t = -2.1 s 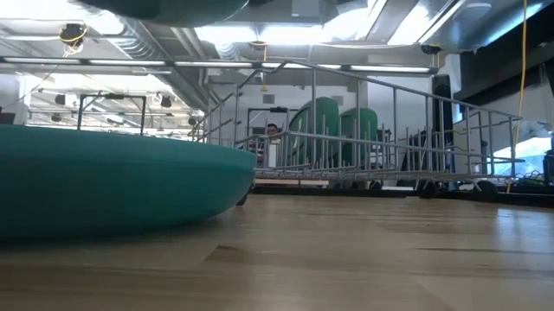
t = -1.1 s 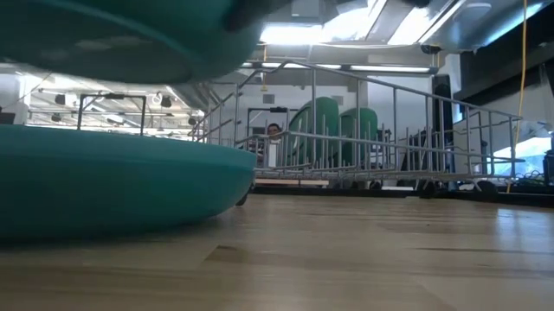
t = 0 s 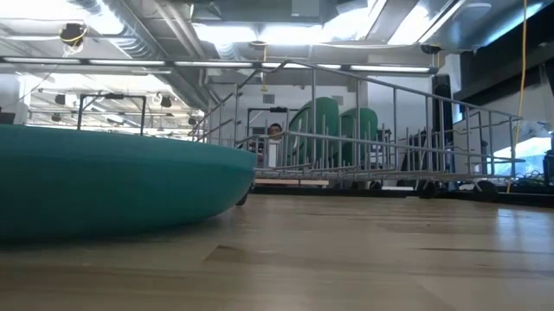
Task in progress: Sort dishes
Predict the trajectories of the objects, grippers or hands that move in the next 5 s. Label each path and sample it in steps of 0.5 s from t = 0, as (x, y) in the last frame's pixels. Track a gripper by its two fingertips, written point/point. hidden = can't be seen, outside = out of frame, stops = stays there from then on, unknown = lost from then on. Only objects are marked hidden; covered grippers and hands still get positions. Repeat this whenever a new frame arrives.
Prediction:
green plate: hidden hidden (251, 3) (253, 8) (253, 31) (249, 79) (253, 93) (254, 96) (256, 107) (258, 118) (261, 129)
robot's left gripper: outside (116, 2)/outside outside (133, 0)/outside (140, 29)/(144, 26) (143, 58)/(147, 55) (136, 60)/(140, 57) stops
robot's right gripper: outside outside outside outside outside (258, 37)/(258, 38) (260, 47)/(260, 48) (261, 49)/(261, 50) (263, 61)/(263, 62) (267, 84)/(269, 88) (268, 86)/(270, 89)

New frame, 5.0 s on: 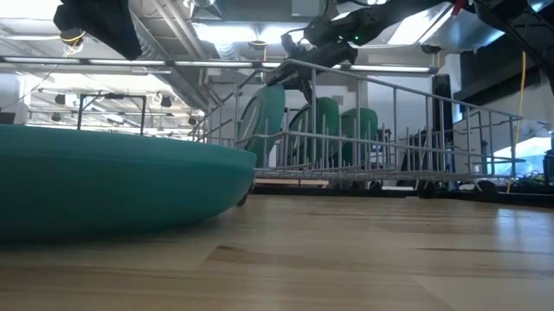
robot's left gripper: (136, 60)/(140, 56) (136, 60)/(140, 57) (136, 60)/(140, 57) (136, 60)/(140, 57) (136, 60)/(140, 57) (136, 60)/(140, 57) (120, 64)/(124, 60) outside outside outside outside
robot's right gripper: (268, 86)/(270, 89) (269, 86)/(270, 90) (270, 87)/(276, 98) (274, 94)/(279, 102) (285, 93)/(290, 99) (300, 78)/(305, 85) (318, 49)/(322, 56) outside outside outside outside

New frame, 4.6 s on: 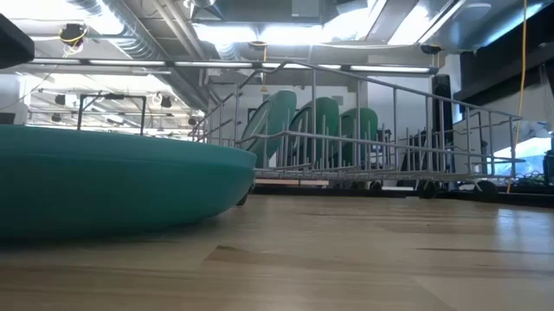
green plate with label: (104, 170) (104, 170) (104, 170) (104, 170) (104, 170) (99, 171) (87, 168) (83, 123) (87, 95) (91, 89) (90, 89)
green plate: (102, 195) (102, 195) (102, 195) (102, 195) (102, 195) (98, 195) (88, 192) stops

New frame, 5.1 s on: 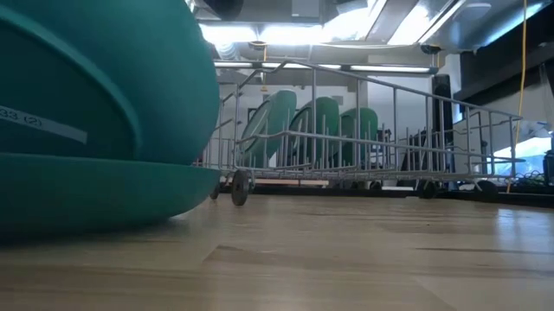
green plate with label: (89, 90) (91, 88) (91, 91) (98, 90) (104, 88) (169, 65) (248, 37) (328, 8) (358, 8) (376, 14) (395, 21)

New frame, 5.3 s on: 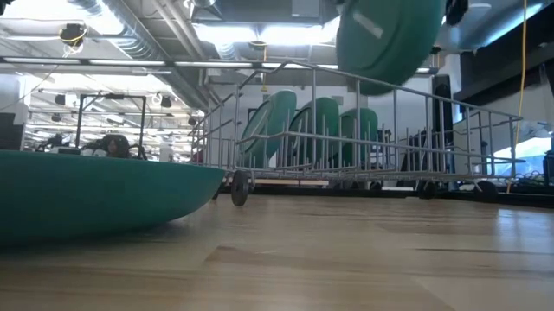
green plate with label: (390, 31) (398, 9) (402, 47) (396, 76) (392, 94) (393, 110) (400, 115) (407, 114) (412, 113) stops
gray wire dish rack: (355, 138) (355, 138) (355, 138) (356, 138) (359, 137) (362, 136) (362, 136) (364, 136) stops
robot's right gripper: outside outside outside (424, 24)/(423, 24) (416, 44)/(416, 44) (410, 68)/(410, 71) (410, 67)/(409, 81) (413, 87)/(414, 100) (444, 66)/(444, 79) outside/(459, 14) outside

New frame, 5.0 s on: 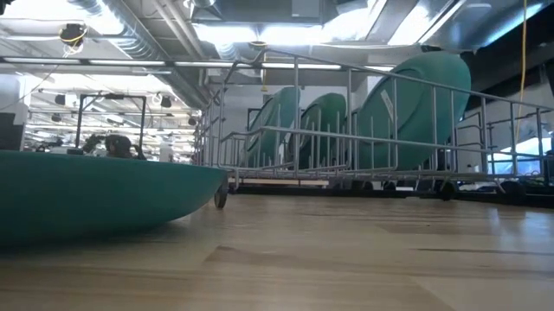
green plate: (90, 194) (90, 194) (90, 194) (90, 194) (90, 194) (90, 194) (90, 194) (86, 194) (94, 195) (103, 169) (108, 134)
robot's right gripper: outside outside outside outside outside outside (107, 109)/(122, 121) (138, 198)/(150, 184) (141, 201)/(149, 186) (134, 190)/(135, 189) outside

